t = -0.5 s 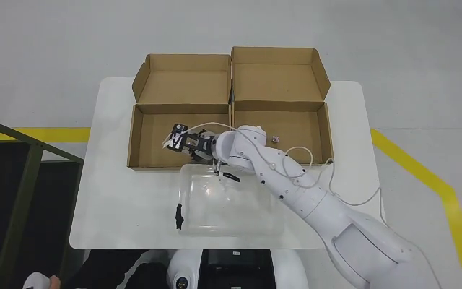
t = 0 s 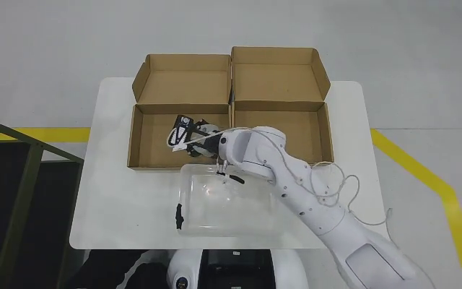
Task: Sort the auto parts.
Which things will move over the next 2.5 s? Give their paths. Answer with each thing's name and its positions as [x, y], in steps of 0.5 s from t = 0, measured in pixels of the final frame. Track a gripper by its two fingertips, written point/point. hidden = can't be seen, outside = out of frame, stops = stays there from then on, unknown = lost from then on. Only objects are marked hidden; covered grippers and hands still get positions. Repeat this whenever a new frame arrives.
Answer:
robot's right gripper: [175, 144]/[183, 123] [202, 137]/[214, 115] [257, 139]/[282, 114] [285, 164]/[328, 132] [307, 181]/[354, 154] [314, 180]/[363, 154]

